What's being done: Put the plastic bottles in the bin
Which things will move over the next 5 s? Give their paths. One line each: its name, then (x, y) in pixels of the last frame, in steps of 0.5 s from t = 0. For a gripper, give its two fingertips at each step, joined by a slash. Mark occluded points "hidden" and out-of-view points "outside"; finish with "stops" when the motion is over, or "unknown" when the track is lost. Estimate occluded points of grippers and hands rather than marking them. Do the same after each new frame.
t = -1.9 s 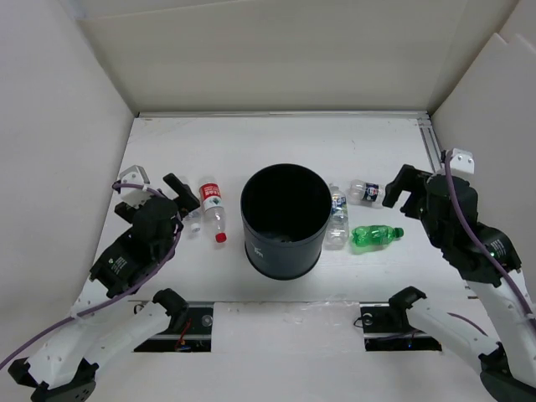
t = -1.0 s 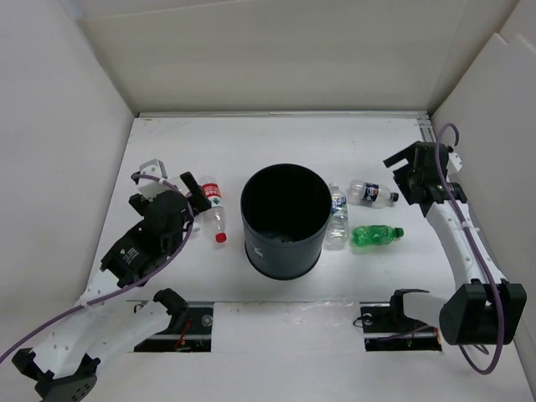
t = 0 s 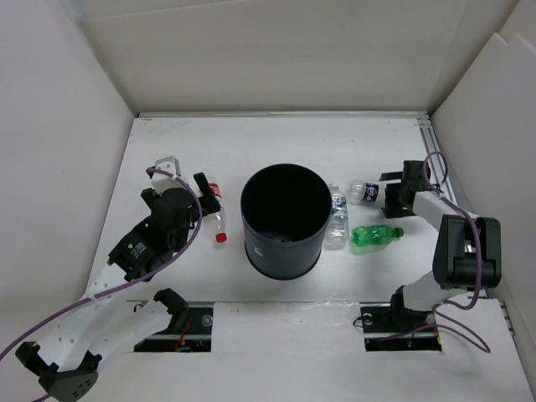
small Pepsi bottle with black cap: (372, 193) (369, 187) (372, 181) (384, 162) (376, 122) (325, 119) (298, 121) (270, 149) (270, 178) (285, 201) (281, 231)
robot's left gripper: (179, 198)/(211, 189) (179, 198)/(211, 189) (177, 198)/(210, 188) (167, 170)/(200, 156) (231, 102)/(266, 108) (290, 119)/(314, 134) (306, 143)/(317, 152) (279, 161)/(290, 171) (280, 188)/(290, 196) (280, 179)/(298, 195) (247, 164)/(272, 171)
robot's right gripper: (382, 181)/(384, 207) (377, 173)/(380, 189) (378, 175)/(383, 187) (393, 146)/(399, 158) (388, 100)/(397, 110) (325, 90)/(332, 89) (289, 102)/(294, 98) (310, 128)/(323, 119) (359, 155)/(386, 152) (365, 183)/(395, 186) (338, 197)/(365, 200)

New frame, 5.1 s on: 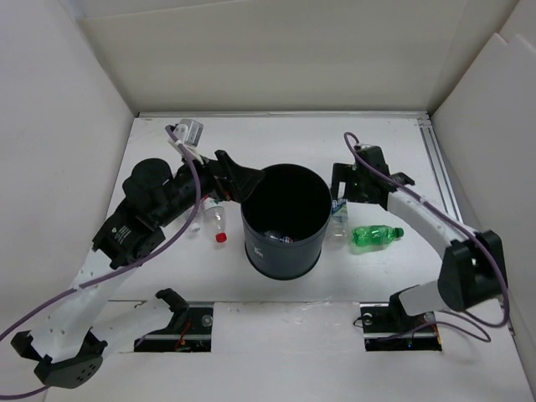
small Pepsi bottle with black cap: (279, 239) (281, 234) (281, 234) (281, 233) (281, 233) (281, 233) (281, 233) (280, 229) (282, 224) stops
clear water bottle with blue-green label: (337, 217) (337, 217) (356, 185) (357, 137) (332, 114) (306, 123) (281, 163) (283, 233) (287, 229) (290, 233) (290, 233)
robot's left gripper: (237, 165)/(263, 172) (222, 167)/(250, 171) (244, 166)/(272, 170) (289, 117)/(311, 131) (312, 128)/(328, 146) (323, 137)/(334, 149) (291, 174)/(303, 186) (286, 173)/(305, 191) (244, 158)/(272, 167) (240, 160)/(268, 170) (241, 161)/(268, 174)
robot's right gripper: (331, 194)/(358, 197) (324, 201)/(342, 203) (345, 178)/(363, 182) (357, 103)/(376, 108) (321, 90)/(332, 88) (296, 98)/(306, 90) (345, 128)/(370, 128) (363, 181)/(391, 192) (381, 206)/(398, 232) (392, 218)/(399, 247) (387, 225)/(392, 246)

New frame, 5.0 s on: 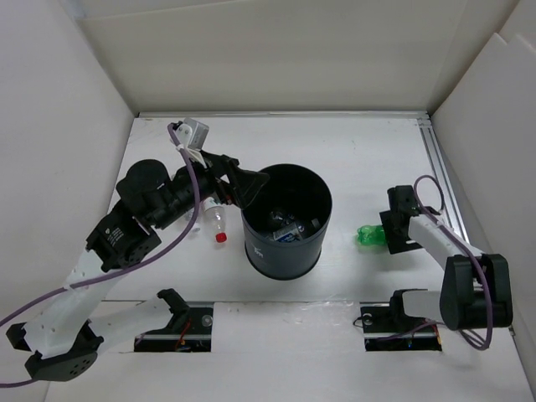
green plastic bottle: (382, 234) (387, 227) (366, 136) (309, 126) (298, 146) (291, 216) (289, 237) stops
clear bottle with blue-orange label: (187, 206) (187, 206) (187, 206) (187, 206) (187, 206) (187, 206) (187, 206) (187, 206) (185, 205) (175, 202) (167, 167)
clear bottle with red label and cap: (214, 208) (214, 208) (214, 208) (214, 208) (214, 208) (214, 208) (214, 208) (214, 208) (214, 208) (217, 206) (226, 204)
robot's left gripper: (241, 161)/(268, 174) (247, 148)/(275, 160) (298, 127)/(323, 143) (313, 134)/(333, 150) (307, 153)/(318, 161) (286, 176)/(309, 189) (195, 141)/(226, 127) (161, 184)/(186, 168) (168, 202)/(192, 189) (163, 203)/(173, 195) (141, 142)/(155, 133)
robot's right gripper: (386, 224)/(392, 246) (390, 218)/(396, 237) (368, 119)/(378, 132) (298, 114)/(304, 113) (305, 118)/(315, 112) (354, 122)/(374, 120) (345, 132)/(368, 131) (337, 153)/(360, 149) (334, 168)/(355, 162) (334, 172)/(355, 162) (312, 175)/(324, 152)

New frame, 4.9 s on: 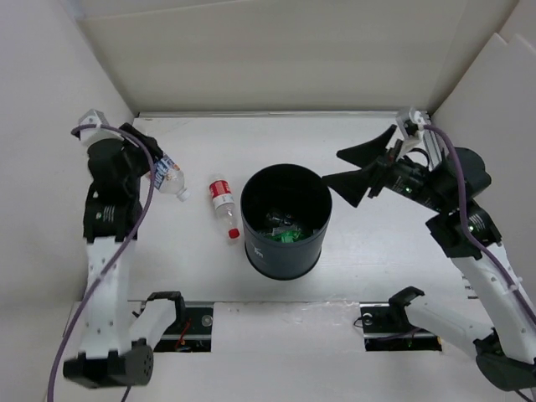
clear bottle with blue-orange label: (163, 170) (186, 149) (189, 156) (235, 147) (287, 185) (280, 218) stops
clear bottle with red label and cap: (224, 204) (234, 202) (234, 202) (231, 203) (226, 203) (228, 203) (232, 202) (227, 200) (202, 174) (210, 143) (226, 153)
robot's left gripper: (139, 149)/(152, 139) (182, 119)/(193, 119) (192, 123)/(201, 129) (173, 113)/(194, 113) (181, 148)/(201, 132) (197, 192)/(218, 176) (215, 190)/(237, 177) (226, 184)/(228, 183) (176, 137)/(183, 131) (216, 114)/(222, 115) (221, 119)/(228, 125)
robot's right gripper: (322, 174)/(336, 151) (231, 178)/(244, 155) (175, 185)/(179, 164) (217, 166)/(226, 152) (278, 172)/(304, 159) (317, 169)/(345, 158) (332, 181)/(360, 169) (331, 187)/(358, 173) (308, 196)/(328, 174) (233, 166)/(246, 140) (190, 170)/(194, 162)

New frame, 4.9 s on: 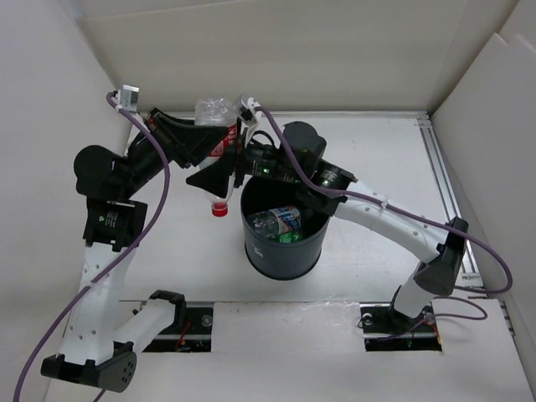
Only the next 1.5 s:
clear bottle with red label and cap: (218, 154) (264, 148) (275, 185) (272, 191)
robot's left gripper: (224, 124)/(228, 127) (189, 106)/(210, 106) (184, 141)/(210, 136) (160, 169)/(189, 160)
robot's right gripper: (187, 177)/(198, 156) (230, 167)/(239, 156) (267, 171)/(287, 152) (309, 175)/(338, 160)

